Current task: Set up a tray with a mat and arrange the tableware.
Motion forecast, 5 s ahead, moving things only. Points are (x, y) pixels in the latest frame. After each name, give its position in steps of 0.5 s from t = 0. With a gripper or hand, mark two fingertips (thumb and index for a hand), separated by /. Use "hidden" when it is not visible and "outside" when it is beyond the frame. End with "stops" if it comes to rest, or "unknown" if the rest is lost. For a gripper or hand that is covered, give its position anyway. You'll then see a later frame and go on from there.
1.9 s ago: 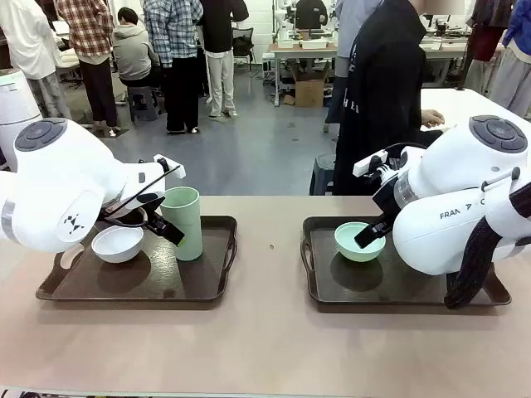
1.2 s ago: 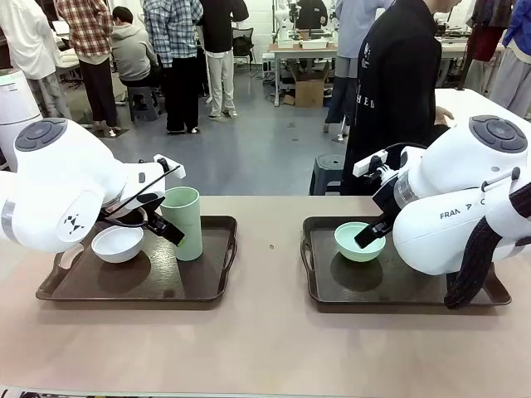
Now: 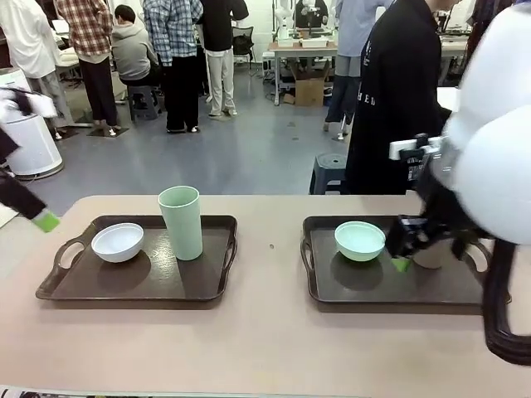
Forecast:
beige cloth mat: hidden hidden (455, 131) (427, 140) (400, 148) (368, 153) (369, 166) (373, 179) (382, 180) (381, 181) (366, 175)
hand on the left: outside outside (469, 137)/(475, 148) (434, 141)/(435, 152) (399, 146)/(395, 155) (358, 146)/(350, 157) (357, 155)/(346, 165) (359, 167)/(347, 175) (366, 169)/(351, 177) (367, 167)/(351, 177) (354, 156)/(338, 167)
hand on the right: outside outside (455, 119)/(464, 123) (430, 125)/(439, 131) (404, 131)/(414, 139) (380, 142)/(384, 146) (386, 155)/(392, 160) (394, 167)/(403, 174) (404, 169)/(413, 175) (404, 170)/(413, 176) (389, 167)/(398, 173)
robot's left gripper: (53, 227)/(26, 208) (70, 226)/(44, 211) (65, 208)/(48, 215) outside outside outside stops
robot's right gripper: (452, 256)/(399, 266) (445, 231)/(400, 230) (522, 221)/(489, 197) outside outside outside stops

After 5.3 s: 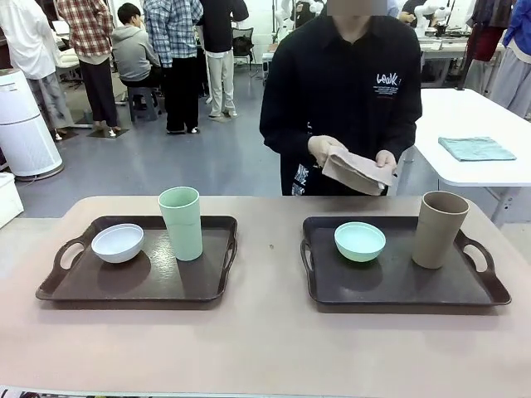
beige cloth mat: (358, 171) (351, 153) (347, 148) (363, 153) (365, 153) (363, 156) (354, 156) (347, 151) (344, 145) (342, 138) (346, 141)
hand on the left: (347, 150)/(331, 161) (360, 125)/(354, 137) (362, 121)/(359, 131) (357, 125)/(356, 128) (360, 122)/(361, 131) (363, 123)/(368, 133) (352, 127)/(358, 135) (340, 117)/(345, 124) (332, 97)/(336, 102) (324, 77)/(327, 80) (333, 81)/(337, 85)
hand on the right: (380, 166)/(388, 172) (373, 153)/(373, 162) (367, 133)/(368, 141) (378, 121)/(376, 128) (369, 122)/(365, 129) (364, 124)/(362, 133) (382, 127)/(377, 135) (392, 136)/(385, 144) (389, 148)/(384, 157) (386, 160)/(383, 171) (385, 134)/(381, 144)
robot's left gripper: outside outside/(20, 105) outside/(12, 111) (231, 85)/(194, 97) (165, 62)/(141, 80) (226, 101)/(189, 104) (307, 138)/(259, 133) (301, 127)/(253, 126) (325, 125)/(276, 129) (323, 127)/(275, 132) (328, 141)/(282, 144)
robot's right gripper: outside outside outside (514, 163)/outside outside (522, 164)/outside (522, 175)/(516, 183) (519, 173)/(520, 186) (500, 170)/(507, 188) (491, 178)/(503, 195) (472, 196)/(493, 216)

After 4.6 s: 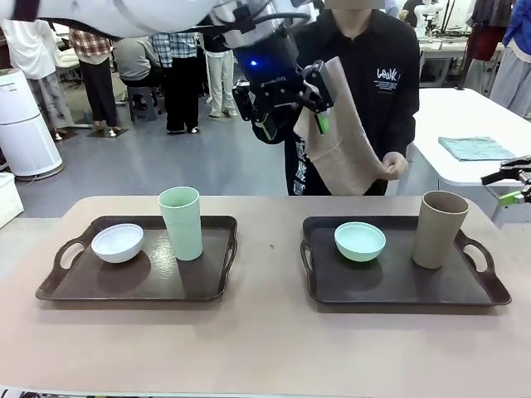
beige cloth mat: (341, 137) (347, 142) (353, 148) (353, 157) (345, 153) (346, 152) (348, 153) (350, 155) (352, 162) (352, 157) (349, 135)
hand on the left: (322, 73)/(325, 75) (336, 83)/(340, 88) (351, 93)/(355, 100) (349, 101)/(354, 108) (346, 96)/(351, 102) outside outside outside outside (294, 108)/(295, 115) (283, 82)/(289, 90)
hand on the right: (386, 163)/(383, 173) (384, 127)/(380, 136) (383, 92)/(377, 99) (394, 100)/(393, 106) (380, 95)/(374, 101) (373, 98)/(366, 104) (370, 104)/(364, 110) (369, 109)/(363, 115) (384, 113)/(385, 119) (406, 104)/(406, 111) (423, 78)/(415, 87)
robot's left gripper: (323, 130)/(275, 136) (333, 146)/(288, 149) (334, 147)/(289, 150) (340, 192)/(298, 189) (347, 194)/(305, 191) (347, 204)/(306, 201) (351, 213)/(313, 213) (355, 232)/(317, 232) (351, 241)/(314, 239) (337, 242)/(329, 242) (336, 242)/(333, 242)
robot's right gripper: (483, 183)/(498, 201) (470, 199)/(491, 219) (470, 199)/(490, 219) (444, 213)/(465, 233) (442, 218)/(464, 238) (436, 220)/(458, 239) (427, 226)/(451, 246) (423, 228)/(447, 248) (421, 225)/(444, 246) (417, 232)/(420, 235) (414, 226)/(429, 240)

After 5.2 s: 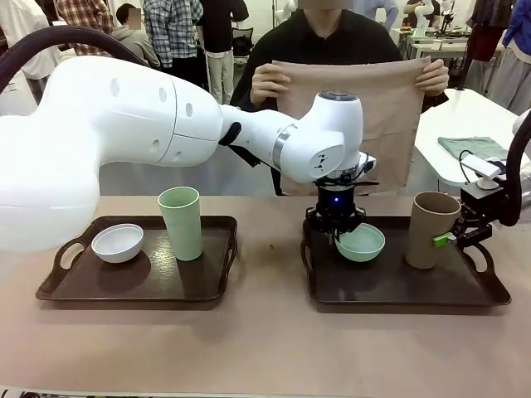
mint green bowl: (359, 241) (363, 224) (367, 168) (369, 144) (369, 148) (369, 149) (369, 149) (369, 149) (369, 149) (365, 180) (365, 189)
tall brown cup: (431, 230) (442, 226) (493, 181) (518, 157) (519, 154) (519, 153) (519, 153) (519, 153) (519, 153) (470, 191) (456, 201)
beige cloth mat: (348, 127) (354, 149) (372, 172) (391, 208) (409, 252) (410, 272) stops
hand on the left: (283, 67)/(290, 77) outside (314, 168)/(304, 177) (319, 206)/(309, 213) (327, 269)/(319, 275) (308, 231)/(305, 246) (311, 217)/(303, 223) (305, 211)/(298, 216) (332, 185)/(328, 191) (328, 177)/(325, 184) (327, 176)/(323, 183)
hand on the right: (426, 67)/(417, 78) (431, 93)/(425, 104) (448, 144)/(453, 153) (474, 200)/(485, 211) (504, 257)/(517, 270) (494, 235)/(507, 250) (447, 215)/(462, 225) (433, 212)/(451, 218) (364, 185)/(370, 191) (364, 170)/(365, 178) (369, 168)/(369, 177)
robot's left gripper: (339, 243)/(332, 242) (339, 229)/(337, 229) (336, 155)/(333, 155) (335, 149)/(333, 149) (336, 150)/(334, 150) (336, 150)/(334, 150) (336, 150)/(334, 150) (336, 150)/(334, 150) (336, 150)/(334, 150) (336, 176)/(334, 176) (338, 187)/(336, 187)
robot's right gripper: (416, 232)/(421, 236) (419, 222)/(440, 243) (481, 168)/(507, 196) (512, 134)/outside (510, 138)/outside (510, 138)/outside (510, 138)/outside (510, 138)/outside (510, 138)/outside (447, 186)/(472, 210) (435, 193)/(460, 216)

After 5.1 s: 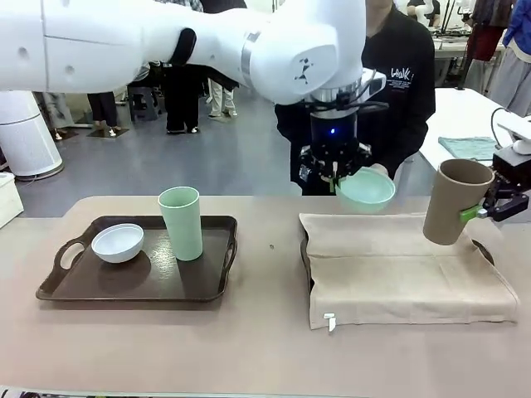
mint green bowl: (365, 190) (361, 224) (363, 234) (362, 239) stops
tall brown cup: (455, 201) (431, 216) (428, 219) (427, 223) (425, 225) (426, 224) (430, 223) stops
light blue cloth mat: (476, 148) (476, 148) (476, 148) (476, 148) (476, 148) (476, 148) (476, 148) (465, 140) (447, 125) (426, 123) (402, 129)
hand on the left: (327, 176)/(324, 182) (323, 170)/(320, 180) (350, 171)/(348, 180) (393, 160)/(390, 166) (436, 142)/(431, 147) (469, 143)/(466, 150) (491, 148)/(494, 151) (488, 139)/(493, 144) (469, 123)/(472, 132) (445, 121)/(443, 130) (407, 124)/(402, 133)
hand on the right: (369, 168)/(369, 177) (357, 172)/(358, 183) (369, 163)/(371, 172) (395, 146)/(399, 151) (426, 128)/(432, 127) (439, 127)/(446, 126) (456, 130)/(464, 129) (455, 124)/(464, 122) (441, 111)/(453, 109) (427, 113)/(437, 112) (407, 118)/(417, 120)
robot's left gripper: (338, 188)/(336, 188) (335, 221)/(333, 221) (338, 232)/(336, 232) (337, 233)/(335, 233) (339, 243)/(337, 243) (344, 247)/(333, 247) (345, 241)/(323, 239) (347, 231)/(324, 229) (337, 225)/(313, 223) (286, 208)/(259, 202) (246, 187)/(218, 181)
robot's right gripper: (435, 193)/(459, 216) (414, 210)/(434, 231) (411, 212)/(429, 234) (411, 214)/(429, 236) (408, 218)/(426, 240) (408, 216)/(429, 240) (418, 212)/(437, 235) (436, 213)/(454, 235) (453, 209)/(464, 225) (459, 195)/(447, 202) (484, 197)/(454, 202)

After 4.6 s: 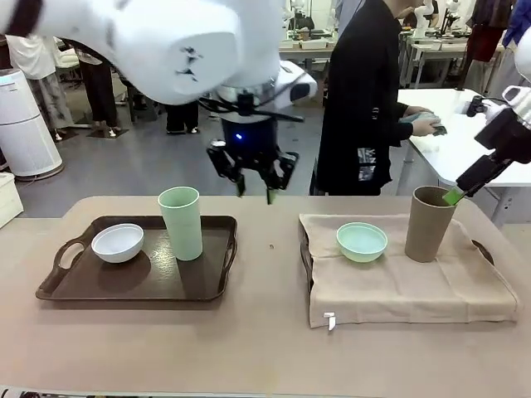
light blue cloth mat: (421, 124) (398, 130) (366, 135) (304, 136) (247, 140) (217, 150) (187, 160) (171, 161) (165, 164) (161, 164) (159, 163)
hand on the left: (440, 121)/(436, 130) (399, 124)/(394, 133) (354, 126)/(348, 135) (295, 123)/(288, 131) (248, 122)/(238, 128) (217, 129)/(205, 136) (187, 137)/(171, 144) (161, 142)/(148, 148) (147, 149)/(137, 152) (137, 152)/(129, 155) (136, 151)/(127, 154)
hand on the right: (424, 114)/(434, 114) (403, 119)/(413, 122) (375, 124)/(384, 130) (316, 129)/(323, 137) (261, 137)/(265, 146) (233, 148)/(237, 158) (205, 158)/(209, 169) (193, 157)/(199, 167) (191, 157)/(198, 167) (188, 156)/(196, 166) (187, 153)/(195, 164)
robot's left gripper: (274, 202)/(247, 195) (243, 187)/(214, 181) (247, 189)/(218, 183) (247, 188)/(218, 182) (192, 176)/(164, 176) (58, 169)/(31, 180) (64, 148)/(44, 166) (6, 121)/(2, 152) outside outside outside
robot's right gripper: (464, 194)/(447, 201) (483, 196)/(451, 200) (486, 195)/(454, 199) (484, 195)/(453, 199) (507, 199)/(472, 198) (526, 221)/(490, 219) (517, 206)/(494, 192) outside outside outside outside

